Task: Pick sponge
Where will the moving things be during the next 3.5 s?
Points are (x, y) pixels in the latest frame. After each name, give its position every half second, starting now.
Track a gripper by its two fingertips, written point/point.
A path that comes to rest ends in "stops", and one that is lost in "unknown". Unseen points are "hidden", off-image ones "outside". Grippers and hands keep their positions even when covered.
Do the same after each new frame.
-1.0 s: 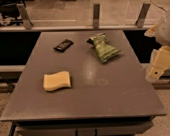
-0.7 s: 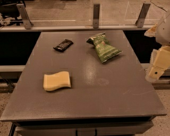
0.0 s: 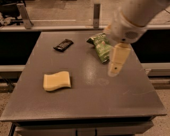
yellow sponge: (57, 81) (57, 81) (57, 81) (57, 81) (57, 81) (57, 81) (57, 77) (57, 73)
robot gripper: (112, 75)/(104, 32) (74, 80)/(72, 38) (59, 83)/(61, 41) (60, 89)/(61, 50) (61, 96)/(61, 59) (60, 92)/(60, 70) (61, 85)/(61, 71) (61, 80)/(61, 66)

